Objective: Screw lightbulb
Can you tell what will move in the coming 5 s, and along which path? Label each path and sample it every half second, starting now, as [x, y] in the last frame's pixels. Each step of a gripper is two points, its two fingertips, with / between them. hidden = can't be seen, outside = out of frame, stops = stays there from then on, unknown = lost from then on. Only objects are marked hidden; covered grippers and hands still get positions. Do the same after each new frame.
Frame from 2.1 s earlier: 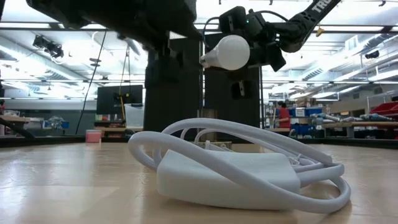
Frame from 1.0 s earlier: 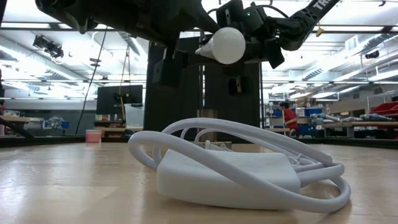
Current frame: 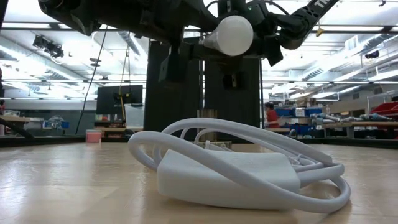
white light bulb: [230, 37] [230, 37] [223, 40] [221, 48] [219, 55] [217, 61] [217, 60] [215, 63] [210, 73] [204, 85] [203, 87]
robot's left gripper: [226, 31]/[225, 53] [220, 38]/[224, 55] [214, 48]/[225, 54] [224, 57]/[235, 54] [232, 82]/[244, 80] [207, 79]/[216, 72] [212, 70]/[221, 62] [218, 77]/[227, 71] [213, 89]/[224, 84] [204, 98]/[216, 95] [205, 99]/[217, 95]
robot's right gripper: [200, 27]/[202, 53] [200, 30]/[200, 54] [221, 14]/[217, 36] [241, 32]/[241, 46] [250, 45]/[251, 58] [260, 56]/[261, 70] [237, 80]/[240, 91] [227, 71]/[230, 84] [230, 77]/[233, 89] stops

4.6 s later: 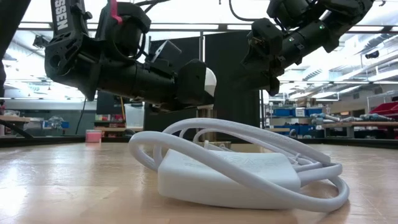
robot's left gripper: [203, 101]/[215, 98] [204, 99]/[218, 94] [206, 97]/[221, 90] [214, 103]/[229, 96] [216, 97]/[231, 91] [211, 94]/[229, 90] [202, 94]/[222, 93] [201, 97]/[221, 95] [185, 107]/[207, 108] [183, 120]/[205, 119] [187, 129]/[203, 130]
robot's right gripper: [230, 78]/[234, 89] [230, 78]/[234, 89] [230, 78]/[234, 89] [235, 84]/[238, 95] [235, 84]/[238, 94] [235, 83]/[237, 94] [235, 83]/[238, 94] [235, 83]/[237, 94] [238, 88]/[240, 97] [266, 93]/[267, 101] [275, 89]/[275, 100]

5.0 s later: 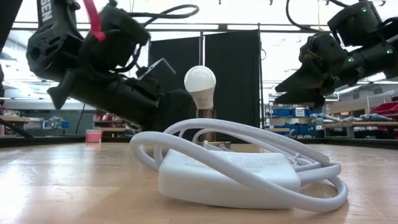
white light bulb: [201, 87] [201, 87] [204, 89] [203, 112] [187, 113] [178, 118] [171, 126] [164, 134] [139, 135] stops
brass lamp socket with base: [206, 133] [206, 133] [215, 133] [221, 133] [208, 133] [210, 133] [216, 133] [221, 133] stops
white power strip with coiled cord: [239, 168] [239, 168] [240, 168] [240, 168] [235, 163] stops
robot's left gripper: [187, 129]/[203, 130] [175, 142]/[189, 141] [201, 131]/[213, 127] [209, 136]/[222, 136] [185, 123]/[199, 122] [185, 120]/[198, 121] [186, 117]/[199, 117] [186, 110]/[200, 109] [166, 73]/[183, 70] [149, 83]/[161, 82] [143, 118]/[160, 113]
robot's right gripper: [275, 89]/[275, 100] [264, 82]/[265, 92] [257, 81]/[258, 93] [260, 79]/[260, 89] [259, 80]/[260, 89] [258, 79]/[260, 89] [259, 81]/[260, 91] [259, 81]/[260, 91] [260, 82]/[262, 92] [263, 81]/[261, 90] [265, 81]/[262, 89]

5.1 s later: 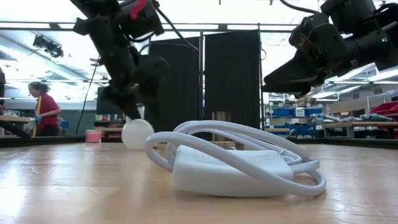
white light bulb: [139, 134] [138, 135] [132, 135] [130, 135] [132, 135] [133, 135] [152, 116] [184, 80] [184, 86] [182, 90] [175, 89]
brass lamp socket with base: [221, 133] [221, 133] [221, 133] [221, 133] [221, 133] [221, 133] [221, 133] [220, 133] [215, 133] [205, 133] [192, 133]
robot's left gripper: [141, 123]/[160, 118] [132, 127]/[149, 124] [130, 124]/[143, 126] [124, 135]/[137, 138] [135, 134]/[142, 139] [136, 139]/[137, 147] [150, 132]/[152, 140] [192, 81]/[197, 79] [192, 94]/[193, 94] [181, 96]/[181, 96] [173, 96]/[173, 94]
robot's right gripper: [265, 81]/[262, 89] [265, 82]/[262, 90] [265, 81]/[262, 89] [265, 82]/[262, 89] [266, 81]/[262, 89] [266, 81]/[262, 89] [266, 82]/[262, 89] [263, 104]/[262, 108] [236, 125]/[240, 128] [205, 126]/[210, 131] [210, 126]/[215, 131]

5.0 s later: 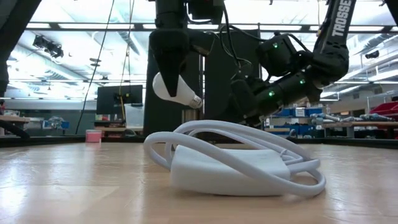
white light bulb: [175, 89] [176, 82] [174, 83] [173, 90] [173, 95] [173, 93] [173, 85] [175, 78] [172, 84] [176, 92] [183, 93]
robot's left gripper: [173, 96]/[173, 94] [174, 91]/[174, 87] [171, 91]/[172, 87] [172, 97]/[173, 94] [171, 102]/[171, 100] [173, 101]/[173, 100] [174, 86]/[174, 84] [172, 85]/[173, 81] [169, 91]/[170, 87] [178, 99]/[180, 97] [188, 97]/[187, 98]
robot's right gripper: [210, 126]/[215, 131] [207, 120]/[213, 125] [204, 110]/[211, 116] [201, 95]/[209, 102] [196, 102]/[203, 109] [195, 106]/[202, 112] [194, 102]/[200, 109] [199, 103]/[208, 109] [191, 94]/[200, 101] [192, 102]/[201, 108] [191, 102]/[198, 110]

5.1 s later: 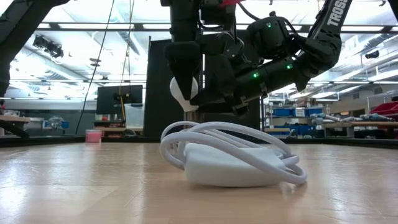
white light bulb: [185, 93] [185, 94] [185, 94] [186, 93] [189, 92] [193, 91] [183, 91] [183, 92] [185, 94] [187, 93] [192, 90]
brass lamp socket with base: [193, 133] [194, 133] [195, 133] [197, 132] [201, 132] [204, 132] [197, 132] stops
white power strip with coiled cord: [233, 156] [231, 156] [230, 157] [231, 156] [236, 156] stops
robot's left gripper: [189, 97]/[188, 98] [191, 98]/[186, 99] [190, 98]/[183, 99] [190, 98]/[180, 98] [194, 96]/[180, 98] [199, 93]/[181, 97] [191, 95]/[170, 98] [193, 96]/[170, 100] [195, 99]/[172, 104] [198, 97]/[174, 102] [205, 96]/[180, 102]
robot's right gripper: [191, 102]/[199, 110] [205, 98]/[211, 106] [216, 117]/[215, 119] [205, 119]/[200, 121] [194, 119]/[187, 121] [199, 121]/[191, 126] [189, 119]/[186, 126] [186, 116]/[184, 123] [187, 117]/[184, 125] [186, 118]/[185, 126] [184, 116]/[183, 123]

